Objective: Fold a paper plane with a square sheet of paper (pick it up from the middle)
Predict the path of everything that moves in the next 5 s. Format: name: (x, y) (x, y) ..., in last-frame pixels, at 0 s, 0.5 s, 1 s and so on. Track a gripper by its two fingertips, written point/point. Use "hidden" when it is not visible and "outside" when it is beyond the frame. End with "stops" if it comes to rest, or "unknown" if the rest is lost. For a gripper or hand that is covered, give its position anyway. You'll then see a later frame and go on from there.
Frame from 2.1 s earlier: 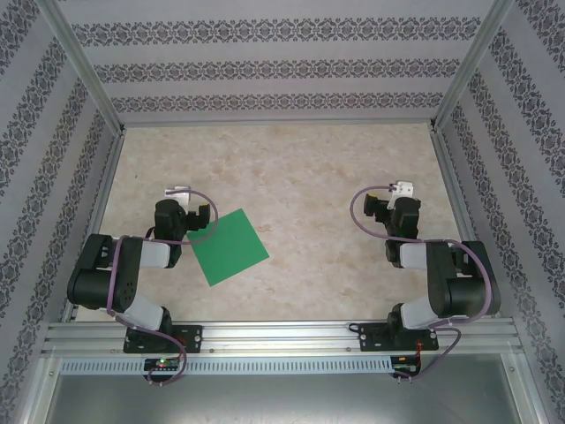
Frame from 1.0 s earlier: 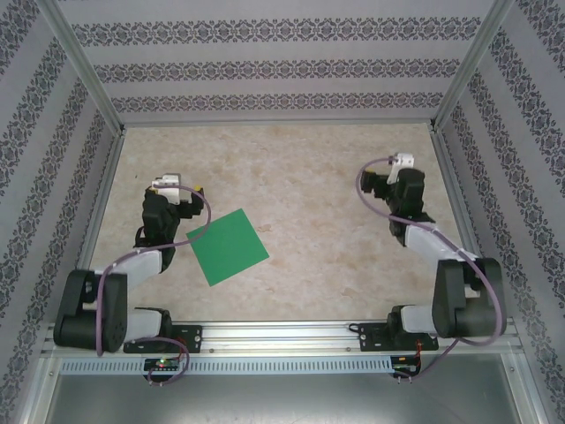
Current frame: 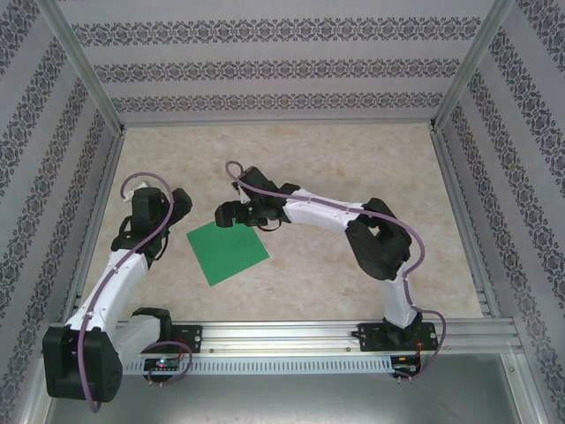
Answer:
green paper sheet: (227, 246) (228, 246) (269, 245) (290, 244) stops
robot's left gripper: (156, 216)/(181, 197) (145, 220)/(171, 200) (165, 218)/(190, 200) (199, 216)/(225, 204) (171, 210)/(201, 198) (184, 216)/(213, 206) (202, 216)/(231, 208) (205, 218)/(233, 208) (202, 223)/(230, 212) stops
robot's right gripper: (220, 221)/(244, 221) (222, 235)/(245, 236) (269, 229)/(293, 234) (283, 229)/(307, 235) (251, 256)/(270, 255) (248, 235)/(268, 237) (257, 217)/(286, 220) (280, 219)/(307, 218) (272, 240)/(298, 232) (272, 248)/(298, 239) (270, 245)/(296, 236)

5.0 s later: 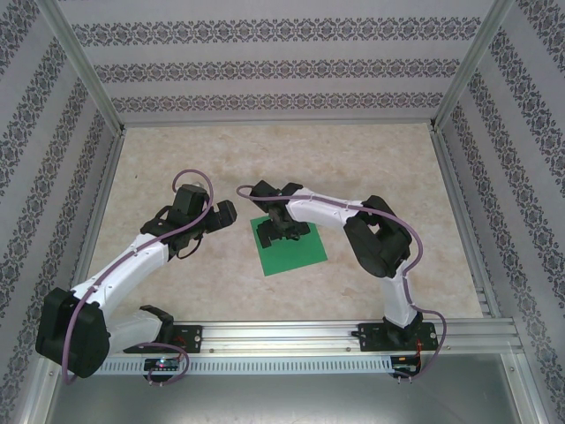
green paper sheet: (288, 241) (288, 241) (288, 241) (285, 239) (272, 222) (277, 222) (288, 228) (292, 232) stops
robot's left gripper: (201, 223)/(229, 212) (202, 223)/(230, 212) (202, 223)/(230, 212) (202, 223)/(230, 212) (202, 220)/(230, 210) (204, 218)/(232, 208) (213, 220)/(240, 210) (228, 217)/(255, 211) (232, 216)/(259, 212) stops
robot's right gripper: (269, 243)/(296, 234) (269, 242)/(297, 235) (270, 243)/(295, 237) (272, 242)/(291, 237) (262, 216)/(275, 218) (278, 217)/(289, 224) (286, 225)/(303, 234) (300, 229)/(317, 238) (294, 233)/(314, 240) stops

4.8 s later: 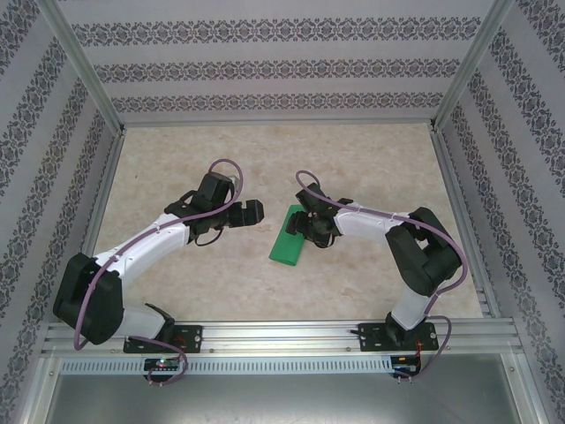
robot's left gripper: (233, 217)/(259, 213) (237, 218)/(259, 215) (238, 217)/(261, 214) (244, 218)/(260, 216) (244, 218)/(260, 215) (246, 216)/(261, 213) (249, 216)/(261, 214) (254, 220)/(264, 218) (274, 227)/(275, 227) (281, 232)/(281, 232) (282, 237)/(283, 237)

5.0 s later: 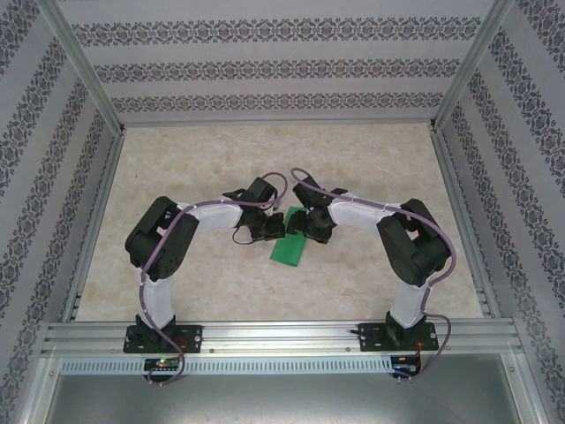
robot's right gripper: (293, 234)/(312, 240) (291, 233)/(312, 239) (297, 223)/(309, 228) (291, 229)/(295, 232) (293, 237)/(298, 240) (289, 234)/(292, 236) (292, 249)/(295, 251) (288, 256)/(291, 257) (288, 256)/(290, 257) (288, 264)/(291, 265) (290, 252)/(293, 253)

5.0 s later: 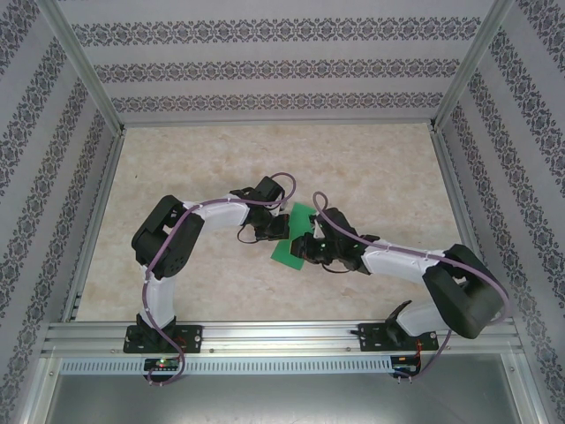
robot's right gripper: (290, 251)/(293, 253) (290, 264)/(293, 266) (298, 242)/(301, 244) (300, 240)/(304, 242) (301, 236)/(305, 238) (303, 220)/(306, 222) (305, 225)/(308, 227) (307, 220)/(311, 223) (311, 210)/(314, 212) stops

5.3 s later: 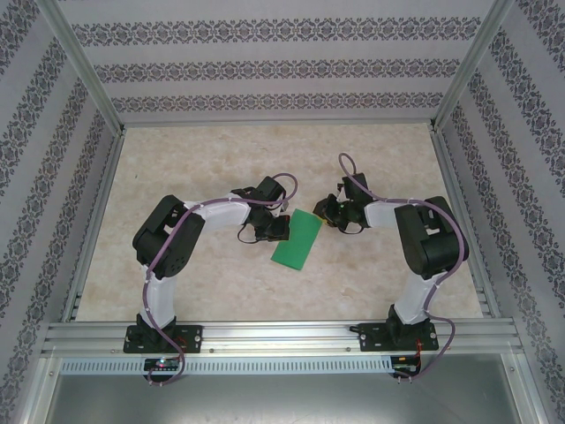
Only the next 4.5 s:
robot's left gripper: (285, 240)/(286, 240) (285, 240)/(286, 240) (285, 240)/(286, 240) (285, 240)/(286, 240) (285, 240)/(286, 240) (285, 240)/(286, 240) (283, 242)/(284, 242) (274, 236)/(276, 235) (264, 229)/(271, 227) (264, 237)/(274, 234)
robot's right gripper: (313, 213)/(317, 216) (306, 220)/(310, 223) (303, 230)/(307, 233) (298, 246)/(302, 248) (291, 254)/(295, 257) (290, 261)/(295, 263) (294, 262)/(300, 265) (305, 229)/(315, 234) (300, 227)/(312, 233) (294, 221)/(306, 226)

